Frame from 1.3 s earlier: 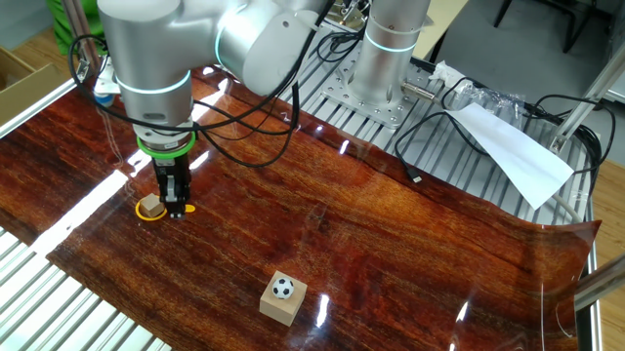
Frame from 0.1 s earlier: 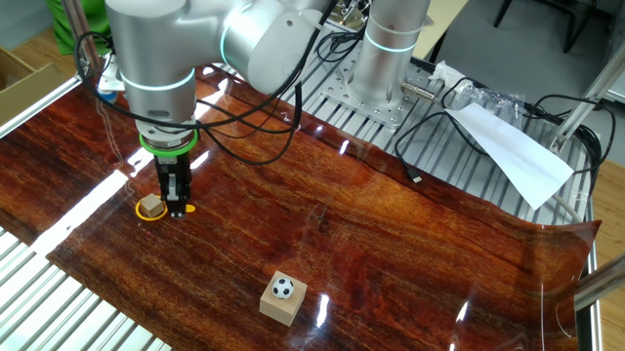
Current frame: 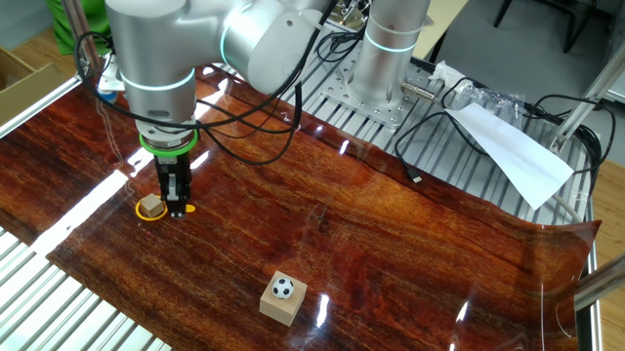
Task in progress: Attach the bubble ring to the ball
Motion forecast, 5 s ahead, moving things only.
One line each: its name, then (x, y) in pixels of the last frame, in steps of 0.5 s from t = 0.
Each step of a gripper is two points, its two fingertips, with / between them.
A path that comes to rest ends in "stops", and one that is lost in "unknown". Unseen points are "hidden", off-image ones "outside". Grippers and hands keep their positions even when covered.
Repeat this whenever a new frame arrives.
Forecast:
yellow bubble ring: (161, 209) (161, 210) (161, 211) (161, 212) (162, 211) (163, 211) (162, 211) (162, 208) (163, 202) (167, 198) (176, 196)
black robot gripper: (177, 212)/(177, 207) (176, 212)/(176, 207) (176, 212)/(176, 207) (176, 213)/(176, 208) (178, 212)/(177, 207) (178, 212)/(177, 207) (178, 212)/(177, 207) (179, 210)/(178, 205) (180, 204)/(179, 199) (183, 200)/(182, 195) (192, 198)/(191, 193)

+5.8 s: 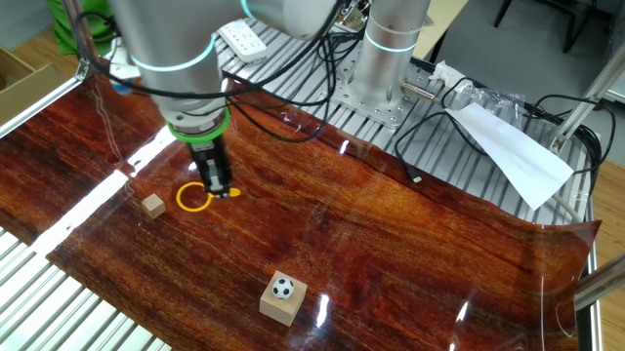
yellow bubble ring: (204, 195) (216, 199) (230, 201) (244, 204) stops
black robot gripper: (222, 196)/(221, 191) (233, 200)/(232, 195) (249, 201)/(248, 196) (265, 204)/(264, 199) (263, 208)/(262, 204) (264, 208)/(264, 203) stops

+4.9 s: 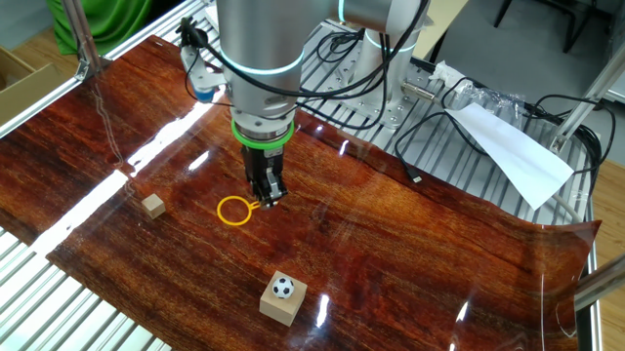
yellow bubble ring: (244, 208) (244, 209) (245, 210) (247, 212) (250, 217) (256, 227) (266, 240) (275, 253) (284, 261) (287, 269) (286, 272)
black robot gripper: (267, 205)/(265, 200) (267, 206)/(265, 201) (267, 206)/(265, 201) (267, 206)/(265, 201) (270, 210)/(267, 205) (276, 220)/(273, 215) (287, 234)/(284, 229) (298, 247)/(295, 242) (307, 256)/(304, 251) (309, 264)/(306, 259) (309, 267)/(306, 262)

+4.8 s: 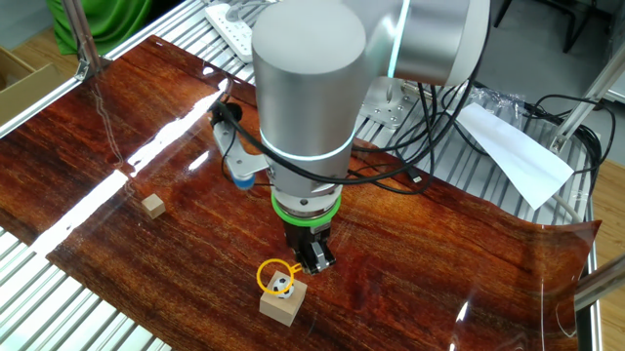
yellow bubble ring: (286, 272) (287, 272) (287, 273) (287, 274) (287, 275) (288, 275) (289, 277) (290, 279) (292, 282) stops
black robot gripper: (309, 267)/(306, 262) (309, 267)/(306, 262) (309, 266)/(306, 261) (310, 266)/(307, 261) (311, 266)/(308, 261) (311, 267)/(308, 262) (312, 269)/(309, 264) (313, 272)/(310, 267) (315, 276)/(312, 271) stops

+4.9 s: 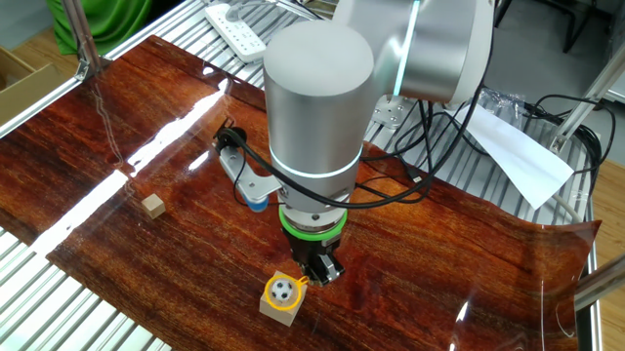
yellow bubble ring: (293, 287) (291, 288) (289, 289) (288, 290) (287, 292) (288, 294) (288, 294) (288, 294) (288, 294) (284, 308) (277, 335)
small soccer ball: (281, 291) (281, 293) (281, 295) (280, 296) (274, 297) (277, 301) (274, 298) (274, 299) (274, 299) (270, 306) (255, 320)

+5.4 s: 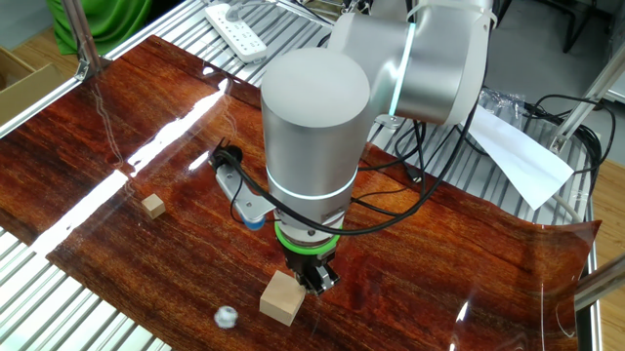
small soccer ball: (226, 317) (205, 303) (189, 291) (185, 278) stops
black robot gripper: (311, 288)/(309, 284) (311, 289)/(308, 285) (309, 288)/(306, 284) (313, 280)/(311, 276) (330, 258)/(327, 254) (335, 236)/(332, 233) (323, 250)/(319, 247) (320, 250)/(316, 247) stops

